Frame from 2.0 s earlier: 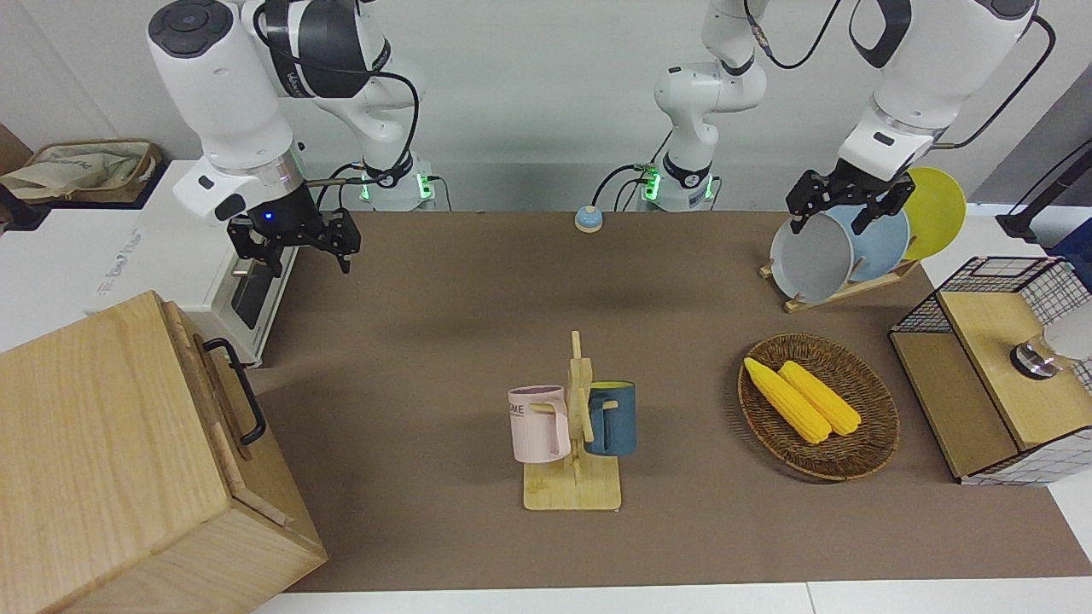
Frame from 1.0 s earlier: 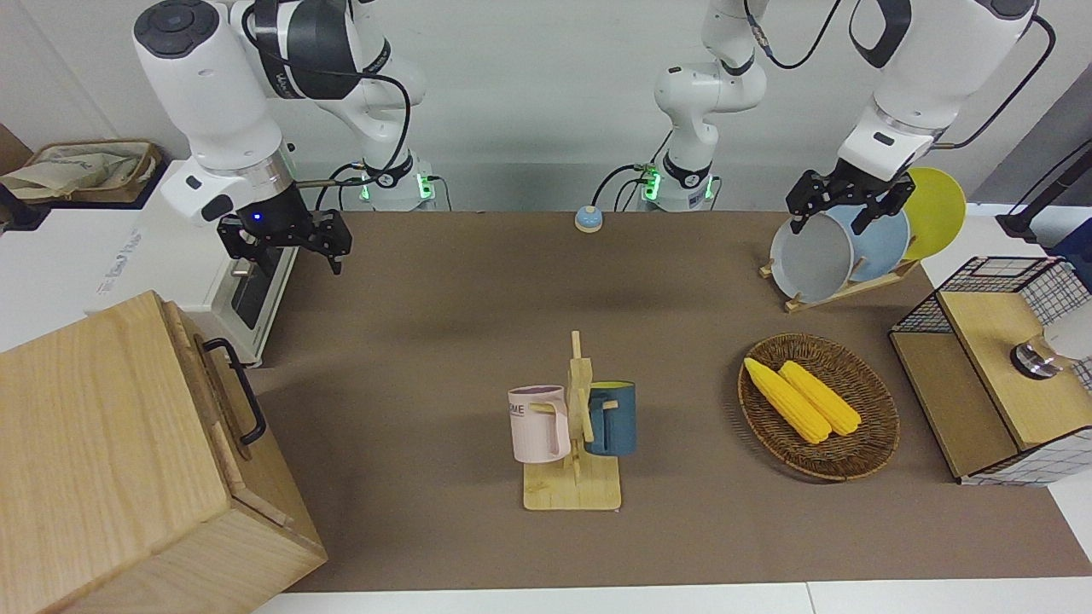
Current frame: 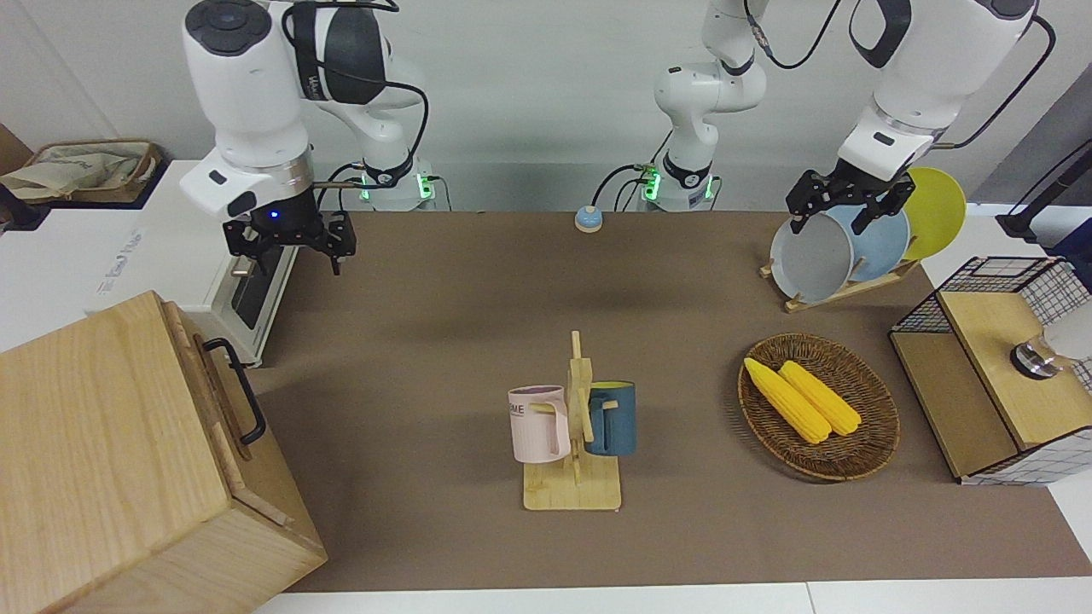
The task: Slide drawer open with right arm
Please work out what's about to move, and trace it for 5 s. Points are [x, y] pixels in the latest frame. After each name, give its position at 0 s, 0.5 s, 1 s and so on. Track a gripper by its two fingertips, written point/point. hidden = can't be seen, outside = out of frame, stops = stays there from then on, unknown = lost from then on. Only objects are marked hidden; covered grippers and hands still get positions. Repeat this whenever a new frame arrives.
robot's right gripper: [271, 271]/[336, 271] [304, 256]/[369, 266] [315, 269]/[366, 287] [326, 303]/[360, 324] [312, 330]/[337, 354] [280, 365]/[303, 389] [248, 376]/[272, 400] [232, 387]/[257, 408] [226, 403]/[232, 408] stops

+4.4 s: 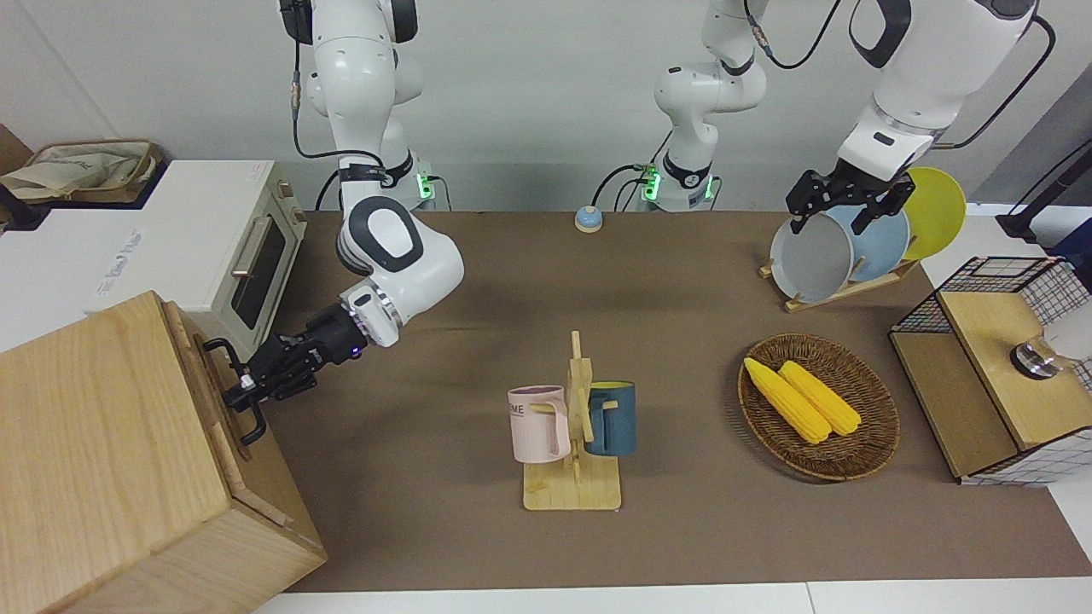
wooden drawer with black handle: [130, 460] [134, 459] [166, 443] [199, 426] [228, 411] [256, 397] [285, 382] [294, 377] [304, 373] stops
small green box: hidden hidden hidden [242, 382] [270, 368] [300, 353] [329, 338] [339, 333] [350, 328] stops
robot's right gripper: [226, 403]/[232, 408] [230, 402]/[236, 407] [262, 384]/[267, 390] [298, 366]/[301, 372] [330, 348]/[332, 354] [362, 329]/[364, 335] [387, 316]/[389, 322] [409, 306]/[410, 312] [411, 305]/[412, 311] [415, 297]/[419, 311] [423, 282]/[431, 314]

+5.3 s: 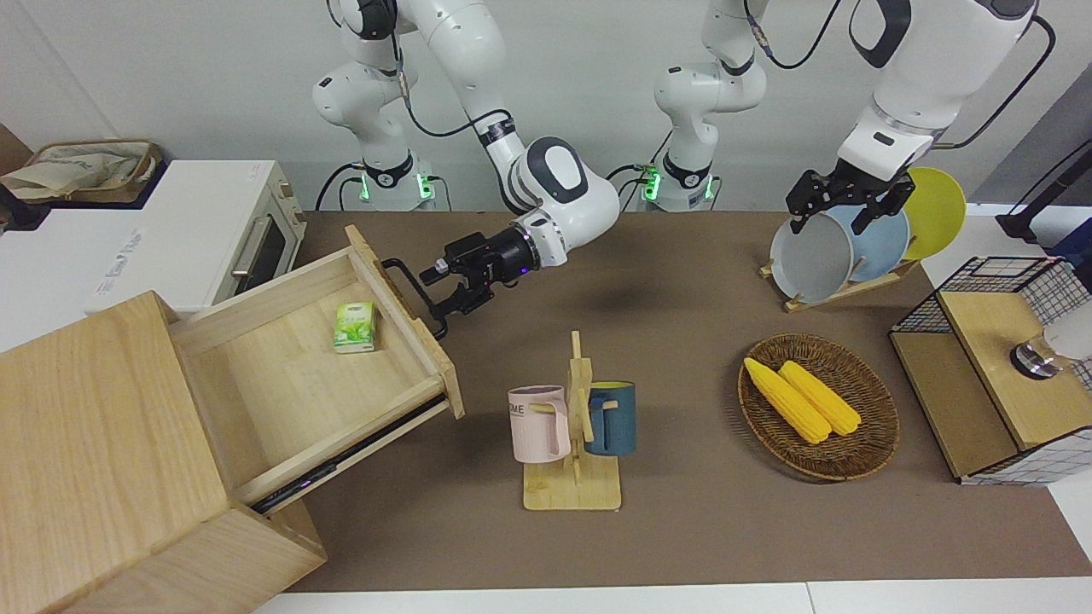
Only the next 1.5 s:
robot's right gripper: [423, 282]/[431, 314] [446, 271]/[460, 302] [458, 243]/[492, 267] [388, 207]/[446, 218]

